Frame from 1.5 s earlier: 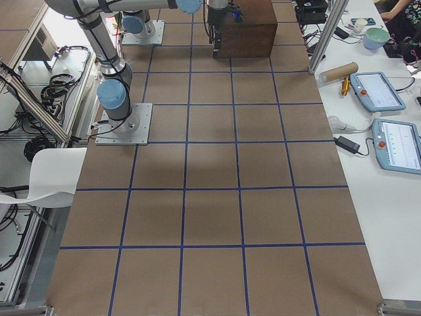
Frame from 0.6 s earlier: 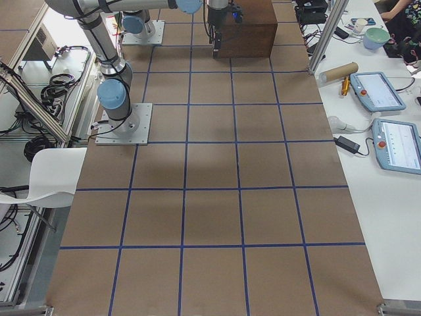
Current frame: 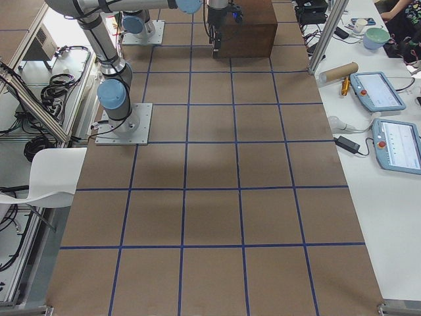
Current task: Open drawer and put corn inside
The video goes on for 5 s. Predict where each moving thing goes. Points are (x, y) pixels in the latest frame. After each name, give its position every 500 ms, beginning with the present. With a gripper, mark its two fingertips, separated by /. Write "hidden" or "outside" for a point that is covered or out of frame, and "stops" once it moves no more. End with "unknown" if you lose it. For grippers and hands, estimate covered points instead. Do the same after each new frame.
robot's left gripper: outside outside outside outside outside outside outside (228, 0)/(229, 1) (231, 4)/(232, 4) (232, 7)/(233, 7) (232, 9)/(233, 9)

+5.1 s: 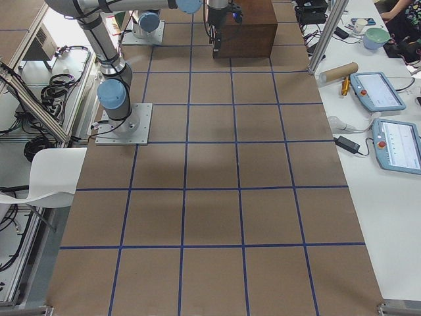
robot's left gripper: (232, 9)/(233, 10) (231, 9)/(233, 10) (231, 9)/(233, 10) (231, 9)/(233, 10) (231, 8)/(232, 10) (230, 7)/(232, 8) (229, 6)/(231, 7) (228, 4)/(229, 6) (227, 3)/(229, 4) stops

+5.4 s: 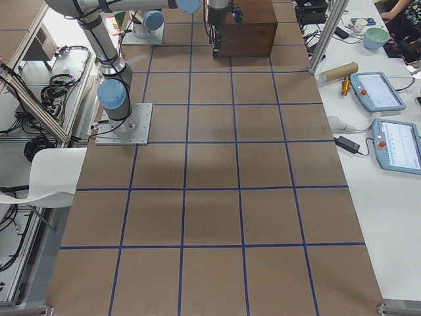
robot's left gripper: (225, 0)/(227, 3) outside/(226, 2) outside/(226, 0) outside outside outside outside outside/(223, 2) outside/(223, 4) stops

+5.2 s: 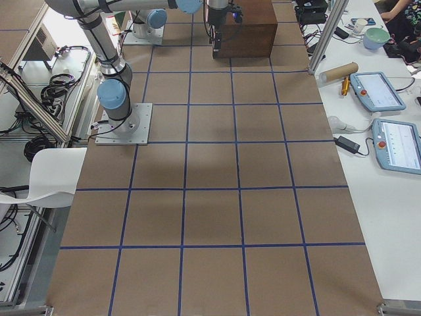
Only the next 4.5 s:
robot's left gripper: (221, 3)/(223, 5) (222, 2)/(223, 4) outside outside outside outside outside outside outside outside

